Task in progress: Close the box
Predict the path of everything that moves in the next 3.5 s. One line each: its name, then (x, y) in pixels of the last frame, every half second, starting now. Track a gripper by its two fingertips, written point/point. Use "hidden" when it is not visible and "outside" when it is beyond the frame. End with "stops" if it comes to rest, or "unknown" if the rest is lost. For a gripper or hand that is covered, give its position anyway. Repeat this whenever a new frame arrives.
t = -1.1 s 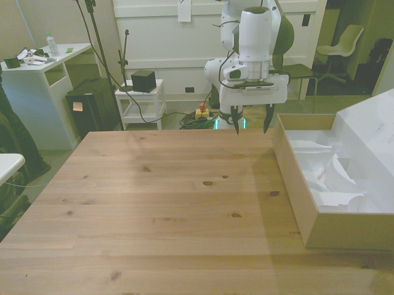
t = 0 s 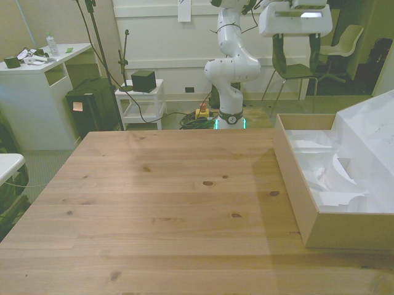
brown cardboard box with hinged lid: (342, 175) (342, 175) (342, 175) (342, 175) (342, 175) (343, 168) (340, 172) (334, 180)
robot gripper: (281, 74)/(312, 73) (334, 44)/(356, 45) (368, 31)/(385, 33) outside outside outside outside (236, 111)/(268, 115)

